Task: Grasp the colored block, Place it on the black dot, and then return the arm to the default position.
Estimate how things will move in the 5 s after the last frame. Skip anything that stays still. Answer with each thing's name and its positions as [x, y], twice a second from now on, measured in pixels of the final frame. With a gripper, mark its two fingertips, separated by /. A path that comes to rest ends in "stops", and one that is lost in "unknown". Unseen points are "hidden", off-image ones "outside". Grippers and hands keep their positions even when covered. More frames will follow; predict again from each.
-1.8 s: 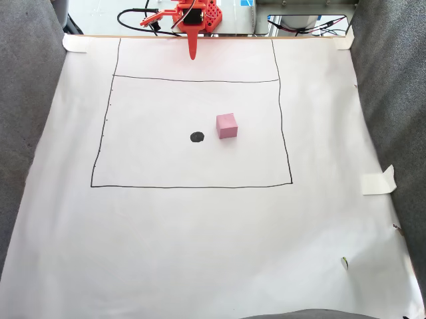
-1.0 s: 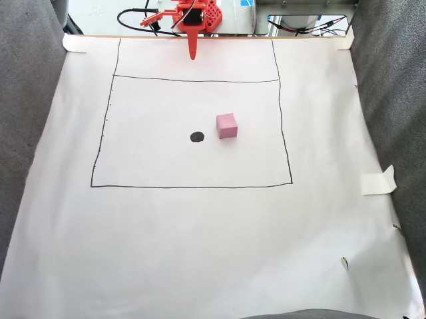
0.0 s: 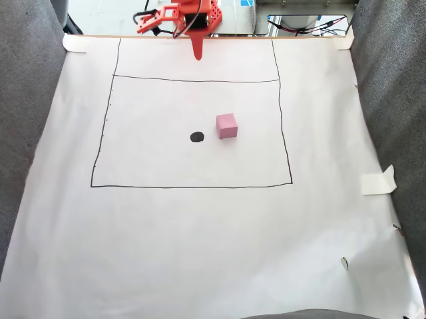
pink cube: [227, 126] [227, 126] [227, 126] [227, 126] [227, 126] [227, 126] [227, 126] [227, 123] [226, 121] [226, 119] [218, 114]
gripper: [199, 60]/[199, 60] [208, 86]/[208, 86] [223, 105]/[223, 105] [229, 118]/[229, 118] [223, 116]/[225, 128] [229, 106]/[233, 131] [224, 105]/[227, 132] [223, 109]/[226, 136] [222, 111]/[225, 137] [222, 113]/[223, 121] [216, 111]/[216, 117]

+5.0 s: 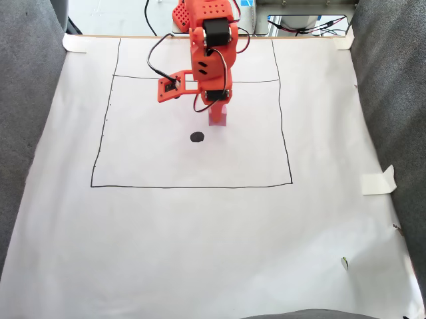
pink cube: [218, 114] [193, 123] [198, 125] [197, 127] [196, 130] stops
gripper: [216, 111]/[216, 117] [194, 120]/[190, 126] [200, 121]/[197, 127] [198, 124]/[196, 130] [196, 126]/[194, 133] [197, 127]/[194, 133] [197, 127]/[194, 137] [199, 124]/[188, 153] [202, 93]/[193, 115] [203, 53]/[203, 54] [192, 38]/[192, 38]

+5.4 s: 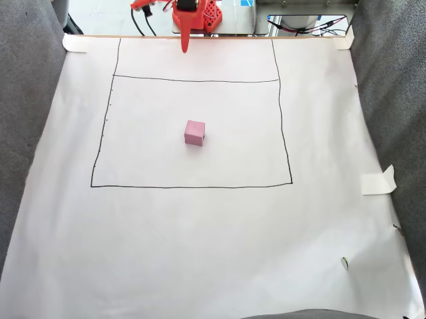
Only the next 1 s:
gripper: [185, 56]/[185, 57] [189, 67]/[189, 67] [193, 67]/[193, 67]

